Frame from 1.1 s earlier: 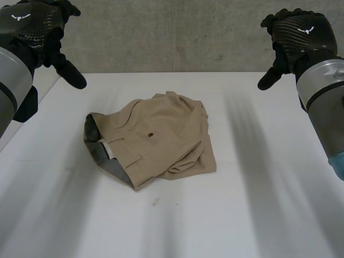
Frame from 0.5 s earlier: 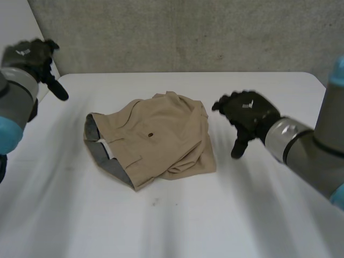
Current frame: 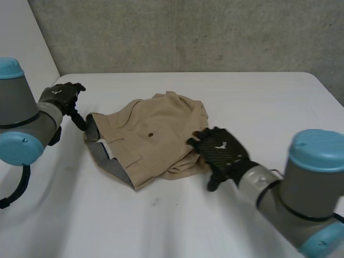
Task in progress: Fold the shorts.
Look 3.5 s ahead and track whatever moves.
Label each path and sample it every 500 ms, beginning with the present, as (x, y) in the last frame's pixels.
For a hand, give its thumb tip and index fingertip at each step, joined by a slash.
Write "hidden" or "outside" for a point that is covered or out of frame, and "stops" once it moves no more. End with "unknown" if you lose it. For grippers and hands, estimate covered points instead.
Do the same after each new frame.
khaki shorts: (153, 138) (153, 138) (197, 123) (244, 136) (242, 138) (232, 126) (221, 114) (215, 106)
left black-gloved robot hand: (84, 128)/(84, 89) (78, 114)/(76, 71) (77, 112)/(74, 69) (99, 122)/(101, 77) (104, 123)/(106, 78) (106, 116)/(107, 84) (108, 108)/(108, 90) (110, 104)/(109, 94)
right black-gloved robot hand: (211, 188)/(188, 142) (148, 176)/(130, 149) (248, 101)/(241, 85) (305, 129)/(296, 84) (253, 178)/(242, 127) (249, 126)/(236, 86) (245, 74)/(230, 44) (242, 43)/(227, 19)

